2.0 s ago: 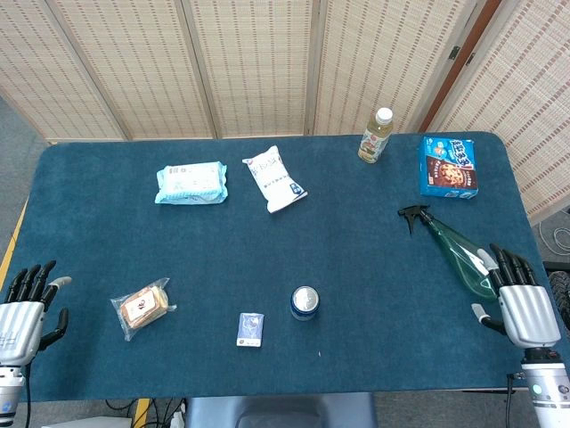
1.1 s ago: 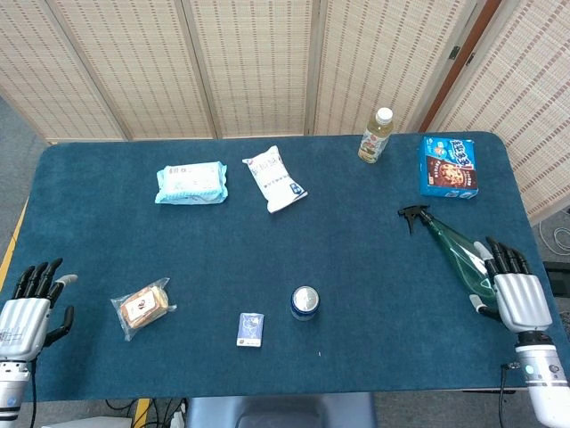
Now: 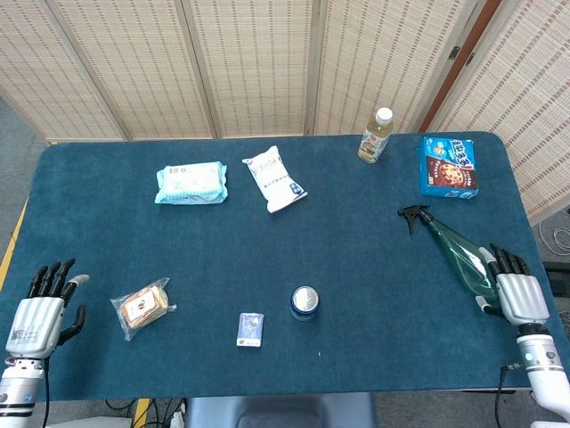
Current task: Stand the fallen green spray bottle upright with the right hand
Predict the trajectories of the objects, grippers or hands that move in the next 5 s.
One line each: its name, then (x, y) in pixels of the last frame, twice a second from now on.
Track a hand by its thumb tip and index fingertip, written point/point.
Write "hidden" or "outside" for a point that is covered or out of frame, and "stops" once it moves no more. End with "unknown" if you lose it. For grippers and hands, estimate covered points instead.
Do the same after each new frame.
green spray bottle: (461, 255) (478, 248) (483, 246) (483, 246) (483, 246) (483, 246) (483, 246) (483, 246) (483, 248) (486, 247) (482, 243)
left robot hand: (82, 307)/(87, 277) (88, 308)/(94, 279) (91, 300)/(95, 273) (89, 304)/(94, 276) (73, 312)/(79, 284) (69, 309)/(75, 281) (64, 311)/(70, 283) (63, 313)/(68, 285) stops
right robot hand: (477, 298)/(481, 249) (507, 282)/(517, 233) (546, 257)/(563, 210) (537, 249)/(557, 200) (479, 245)/(483, 199) (457, 243)/(451, 199) (454, 245)/(448, 205) (450, 245)/(444, 213) (447, 245)/(441, 213) (444, 244)/(440, 217) (440, 241)/(436, 215)

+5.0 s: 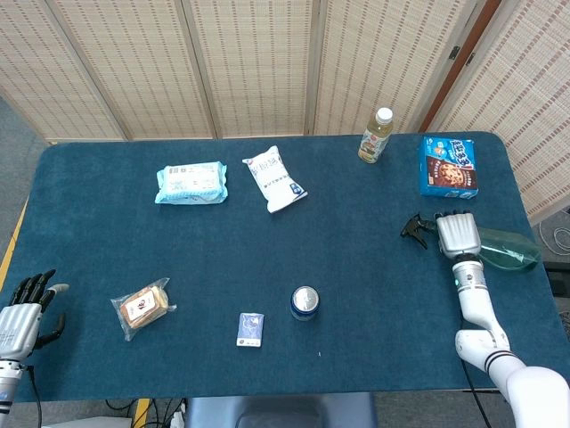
green spray bottle: (482, 243) (468, 237) (460, 231) (450, 225) (447, 218) (445, 217) (442, 223) (441, 229) (446, 231) (451, 230) (452, 230)
left robot hand: (62, 315)/(68, 287) (62, 317)/(68, 289) (62, 318)/(68, 292) (62, 320)/(67, 293) (66, 320)/(70, 292) (71, 320)/(76, 292) (73, 321)/(79, 295) stops
right robot hand: (440, 241)/(436, 215) (430, 235)/(428, 208) (427, 229)/(427, 202) (419, 222)/(420, 195) (417, 214)/(419, 187) (422, 215)/(424, 186) (428, 220)/(432, 196) (434, 225)/(439, 204) (444, 228)/(449, 208) (450, 226)/(457, 206) (451, 226)/(458, 205)

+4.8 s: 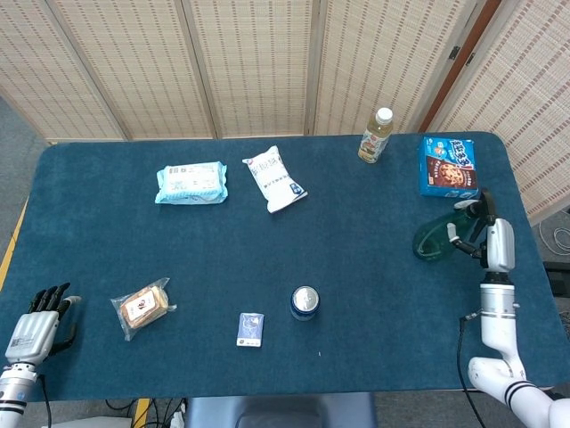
green spray bottle: (451, 229) (453, 230) (455, 231) (461, 230) (470, 229) stops
left robot hand: (74, 324)/(80, 299) (76, 324)/(81, 299) (76, 324)/(81, 299) (75, 324)/(81, 299) (76, 325)/(81, 300) (76, 325)/(81, 300) (77, 325)/(83, 300) (82, 321)/(88, 295) (91, 304)/(96, 278) (85, 297)/(89, 269) (89, 297)/(93, 269)
right robot hand: (450, 225)/(456, 205) (453, 227)/(460, 206) (455, 229)/(463, 204) (456, 231)/(469, 198) (455, 234)/(477, 193) (457, 236)/(484, 192) (463, 237)/(496, 194) (468, 243)/(506, 200) (473, 266)/(505, 217) (489, 306)/(501, 251) (493, 314)/(501, 259)

